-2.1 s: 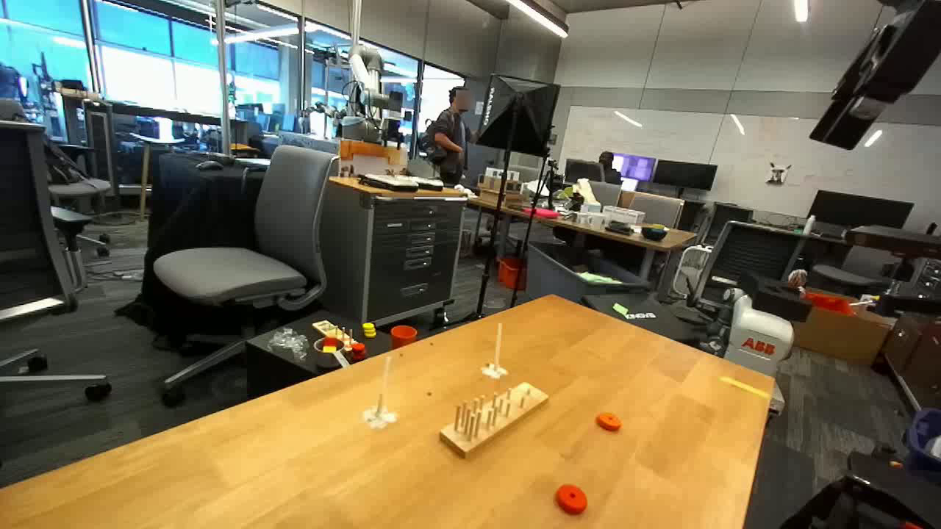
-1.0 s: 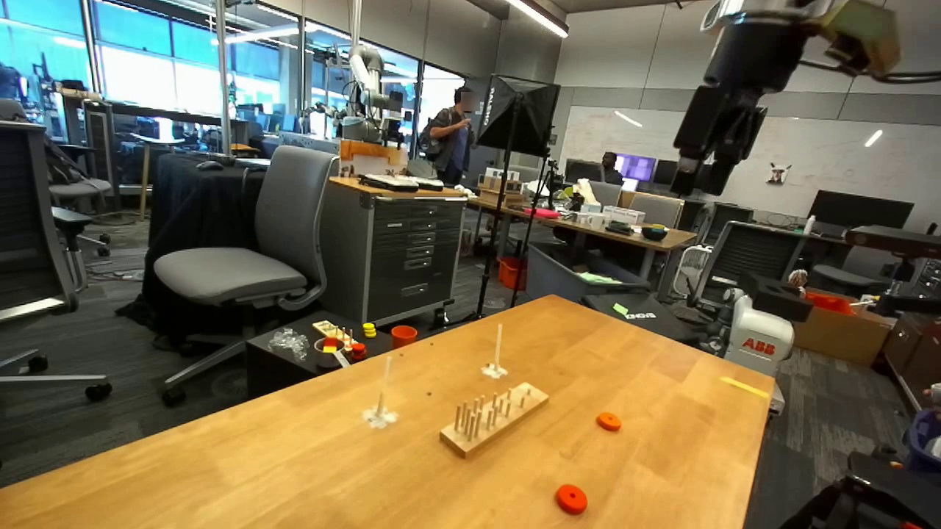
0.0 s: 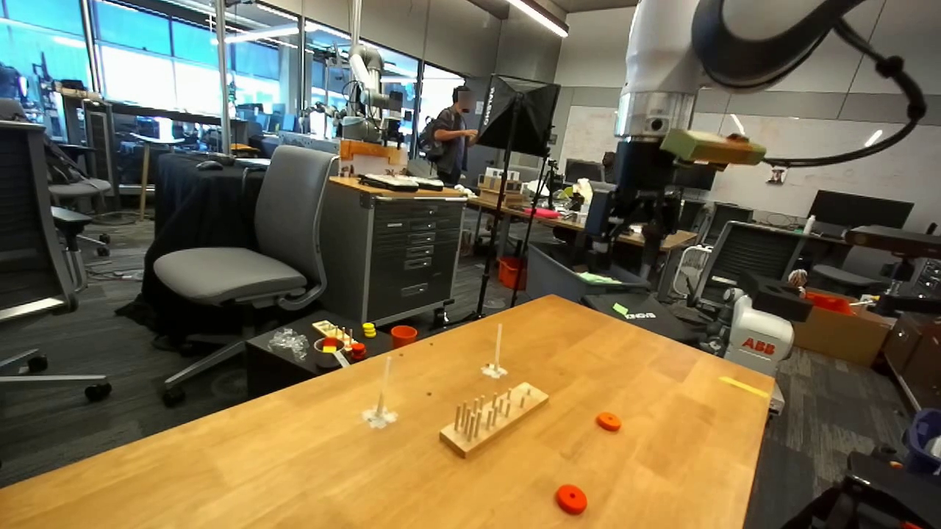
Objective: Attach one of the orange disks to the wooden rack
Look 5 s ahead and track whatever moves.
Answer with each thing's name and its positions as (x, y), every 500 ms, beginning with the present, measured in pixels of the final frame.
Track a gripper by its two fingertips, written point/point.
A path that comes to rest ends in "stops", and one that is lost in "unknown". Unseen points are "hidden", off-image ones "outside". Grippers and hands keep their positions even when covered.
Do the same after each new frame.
gripper: (647, 263)/(605, 268) (626, 325)/(584, 332) (626, 335)/(584, 343) (621, 365)/(580, 375) (626, 401)/(584, 412) (629, 409)/(588, 419) (628, 414)/(588, 422) (628, 418)/(588, 424) (628, 423)/(590, 429) (613, 425)/(593, 428) (614, 421)/(597, 423)

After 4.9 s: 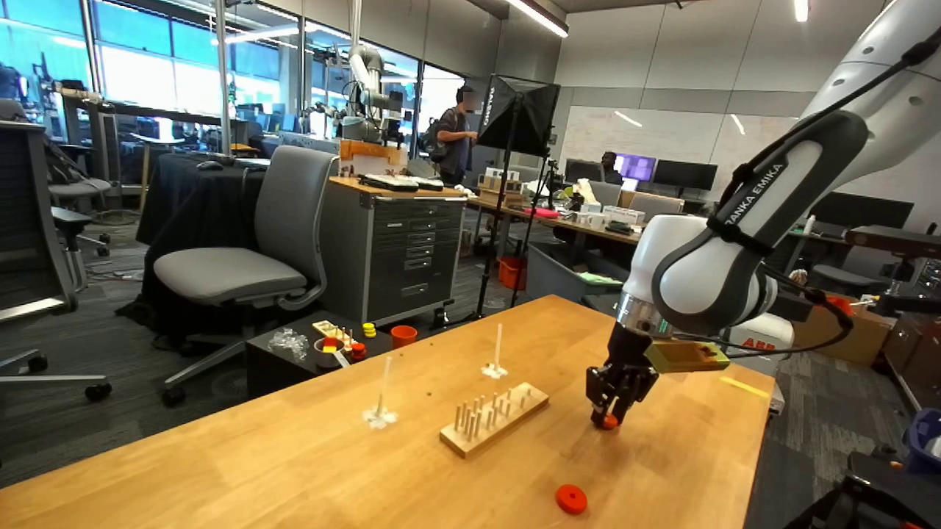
small orange disk: (606, 420) (600, 406) (572, 388) (544, 373) (530, 378) (526, 391) (525, 393) (524, 399) (521, 405) (518, 411) (518, 411)
gripper: (614, 421)/(597, 424) (608, 408)/(591, 410) (581, 391)/(560, 391) (553, 374)/(530, 373) (541, 380)/(518, 380) (537, 395)/(515, 396) (537, 396)/(514, 398) (535, 401)/(513, 403) (536, 404)/(510, 407) (552, 393)/(502, 400) (569, 369)/(523, 379)

